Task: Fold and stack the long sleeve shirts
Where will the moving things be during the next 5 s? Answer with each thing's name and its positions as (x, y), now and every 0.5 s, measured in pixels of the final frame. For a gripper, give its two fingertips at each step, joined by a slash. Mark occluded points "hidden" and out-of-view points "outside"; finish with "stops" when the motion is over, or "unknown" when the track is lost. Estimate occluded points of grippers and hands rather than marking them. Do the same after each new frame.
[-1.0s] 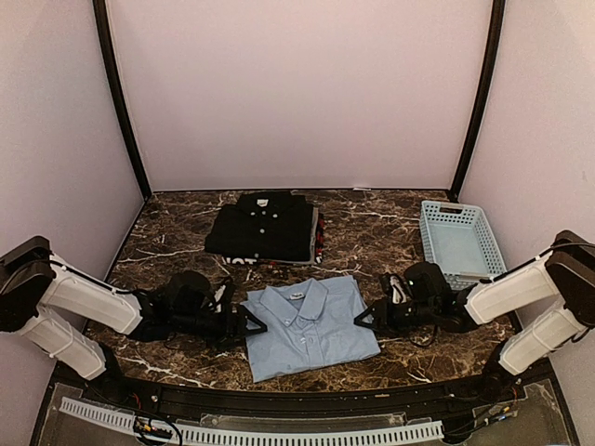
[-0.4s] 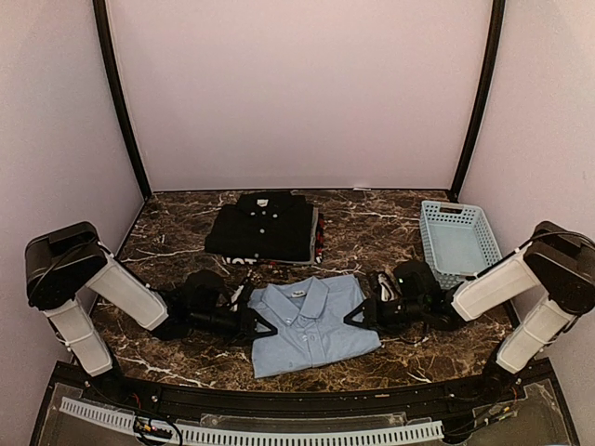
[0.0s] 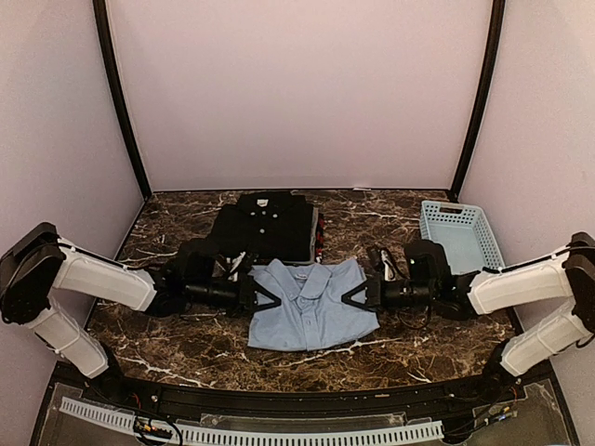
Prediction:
light blue collared shirt: (311, 306) (291, 240) (272, 198) (265, 216) (262, 211) (261, 219) (261, 222) (261, 223) stops
robot's left gripper: (278, 302)/(279, 302) (256, 210)/(258, 209) (238, 187)/(239, 187) (236, 209)/(237, 208) (234, 196)/(235, 195) (230, 214)/(232, 213) (215, 220)/(229, 213) (217, 189)/(230, 179) (258, 220)/(272, 211) (260, 215)/(274, 207) (213, 171)/(239, 165)
robot's right gripper: (343, 299)/(343, 300) (337, 208)/(338, 208) (304, 199)/(305, 199) (298, 219)/(298, 219) (297, 213)/(297, 214) (296, 228)/(299, 230) (313, 226)/(324, 232) (296, 203)/(308, 206) (284, 251)/(294, 251) (300, 266)/(312, 264) (351, 212)/(378, 211)

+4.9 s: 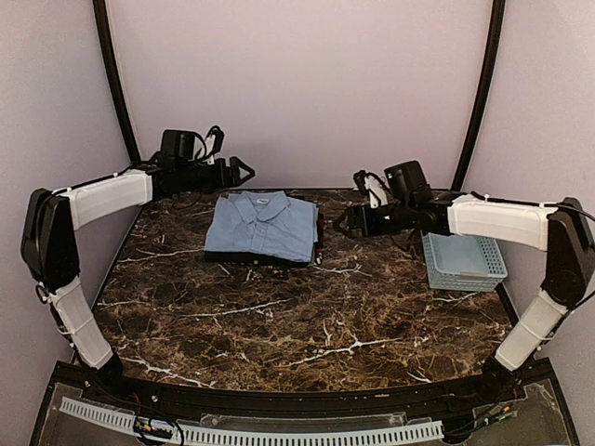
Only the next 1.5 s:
robot's left gripper: (232, 181)/(253, 174) (152, 171)/(184, 162) (126, 183)/(159, 177) (130, 197)/(162, 194)
robot's right gripper: (334, 226)/(357, 224) (400, 192)/(433, 194) (428, 183)/(463, 183) (439, 188)/(474, 188)

